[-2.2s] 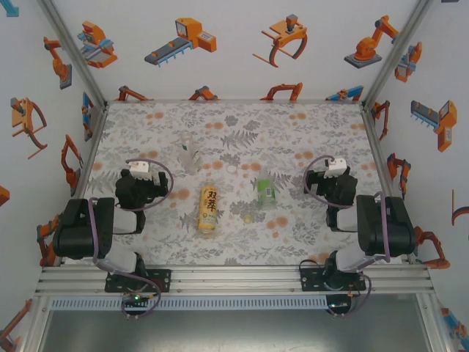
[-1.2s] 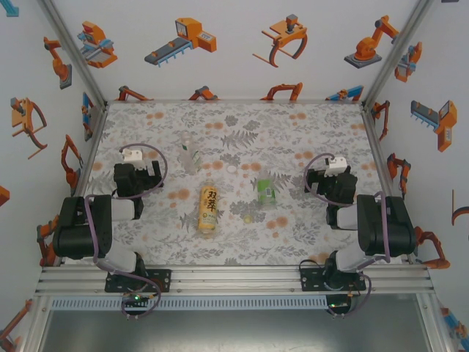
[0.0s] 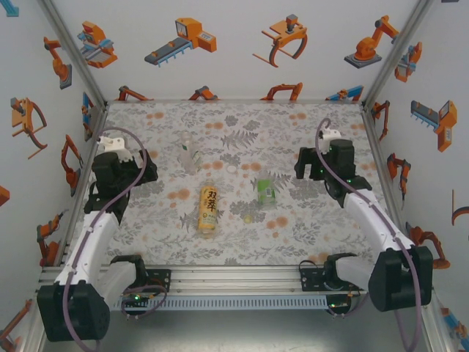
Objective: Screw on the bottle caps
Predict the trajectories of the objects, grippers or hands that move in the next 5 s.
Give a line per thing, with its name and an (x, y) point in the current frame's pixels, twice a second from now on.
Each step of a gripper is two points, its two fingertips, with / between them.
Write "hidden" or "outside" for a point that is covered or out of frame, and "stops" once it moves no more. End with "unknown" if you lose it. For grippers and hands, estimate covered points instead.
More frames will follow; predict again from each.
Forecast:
clear bottle with green label: (266, 190) (266, 190) (266, 190) (265, 190) (266, 187) (263, 180) (257, 170) (250, 160) (252, 155) (253, 151) (241, 155)
robot's left gripper: (126, 160)/(152, 155) (131, 164)/(156, 159) (133, 166)/(159, 161) (137, 168)/(163, 166) (143, 168)/(169, 167) (168, 161)/(190, 167) (207, 153)/(220, 172) (236, 152)/(242, 180) (265, 148)/(267, 174) (269, 155)/(269, 172) (254, 153)/(258, 170)
robot's right gripper: (299, 156)/(320, 155) (272, 166)/(289, 167) (258, 168)/(275, 169) (255, 176)/(271, 176) (257, 174)/(270, 175) (259, 162)/(273, 162) (250, 151)/(260, 147) (250, 148)/(254, 137) (257, 145)/(256, 130) (258, 146)/(259, 131) (261, 148)/(268, 130)

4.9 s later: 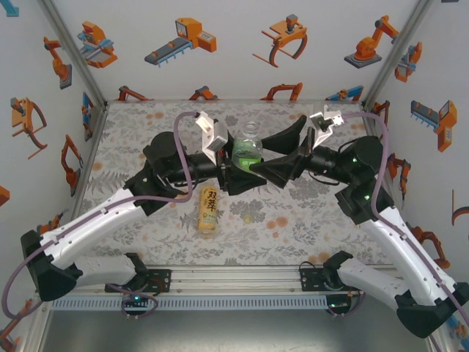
clear bottle with green label: (247, 153) (217, 164) (198, 172) (198, 175) (201, 176) (203, 177) (206, 176) (207, 176) (203, 174) (199, 174) (196, 176)
white bottle cap: (299, 216) (299, 216) (299, 216) (299, 216) (299, 216) (299, 216) (299, 216) (299, 216) (298, 216) (288, 213) (273, 208)
robot's left gripper: (261, 153)/(263, 171) (219, 159)/(228, 173) (203, 170)/(213, 183) (203, 174)/(213, 187) (203, 175)/(213, 188) (208, 175)/(218, 188) (214, 173)/(224, 184) (215, 171)/(225, 182) (211, 169)/(221, 180) (208, 170)/(218, 181) (203, 171)/(213, 181)
robot's right gripper: (260, 150)/(264, 131) (263, 143)/(274, 137) (246, 178)/(257, 178) (240, 193)/(251, 193) (235, 183)/(245, 183) (273, 189)/(283, 190) (296, 203)/(309, 206) (294, 205)/(306, 208) (295, 205)/(304, 207) (275, 197)/(284, 197) (268, 197)/(277, 197)

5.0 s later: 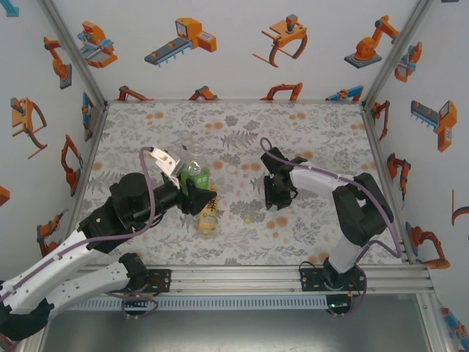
robot's right gripper: (268, 197)/(277, 197) (266, 192)/(277, 193) (266, 192)/(277, 193) (267, 197)/(277, 197) (268, 197)/(275, 197) (263, 201)/(269, 202) (271, 204)/(280, 206) (270, 197)/(281, 200) (267, 200)/(278, 200) (268, 205)/(279, 205) (268, 207)/(278, 207)

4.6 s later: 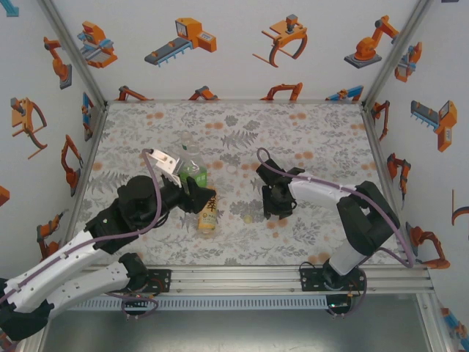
clear bottle with green label: (193, 175) (193, 174) (193, 174) (195, 176) (203, 187) (211, 198) (218, 205) (224, 212) stops
white bottle cap: (273, 216) (273, 217) (273, 217) (273, 217) (271, 211) (269, 205) (267, 204) (264, 205) (263, 208) (260, 208) (256, 208)
robot's left gripper: (200, 172)/(212, 179) (201, 172)/(212, 180) (200, 172)/(212, 179) (200, 172)/(212, 179) (214, 183)/(225, 192) (218, 196)/(225, 208) (227, 205)/(231, 220) (238, 214)/(240, 231) stops
robot's right gripper: (268, 206)/(279, 206) (268, 207)/(278, 207) (268, 206)/(278, 206) (269, 206)/(277, 206) (268, 197)/(277, 197) (268, 189)/(276, 189) (264, 187)/(270, 182) (259, 199)/(262, 190) (260, 204)/(261, 193) (258, 204)/(259, 193) (252, 206)/(253, 194)

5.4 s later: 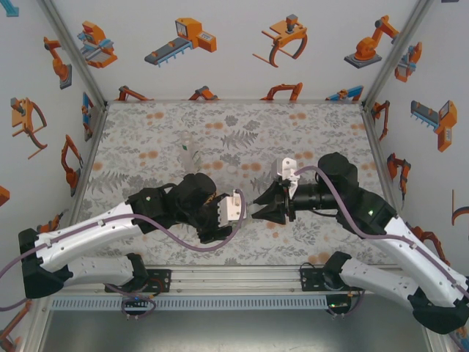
clear bottle with green label: (226, 213) (225, 212) (226, 212) (226, 214) (227, 212) (230, 211) (233, 211) (236, 211) stops
white bottle cap: (254, 209) (257, 209) (255, 208) (254, 213) (254, 209) (256, 208) (260, 208) stops
robot's left gripper: (236, 217)/(237, 234) (237, 215)/(237, 233) (239, 216)/(239, 233) (238, 220)/(238, 237) (240, 217)/(240, 234) (242, 210)/(244, 227) (247, 210)/(248, 227) (253, 206)/(255, 223) (254, 209)/(255, 226) (251, 213)/(252, 231) (250, 215)/(251, 232)
robot's right gripper: (251, 207)/(251, 195) (253, 207)/(255, 195) (251, 207)/(252, 195) (250, 212)/(250, 200) (251, 207)/(252, 197) (256, 190)/(262, 189) (264, 190)/(270, 195) (263, 184)/(276, 192) (269, 179)/(282, 176) (262, 214)/(262, 195) (258, 214)/(257, 196)

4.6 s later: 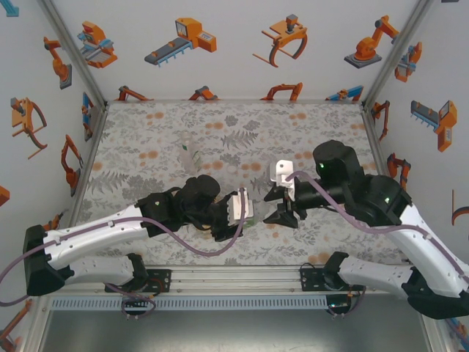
robot's right gripper: (258, 214)/(258, 195) (257, 214)/(257, 196) (256, 210)/(256, 197) (259, 196)/(264, 190) (265, 196)/(271, 200) (268, 186)/(278, 190) (269, 191)/(280, 181) (264, 213)/(265, 190) (260, 210)/(261, 192) (259, 208)/(260, 195) (262, 195)/(267, 188)

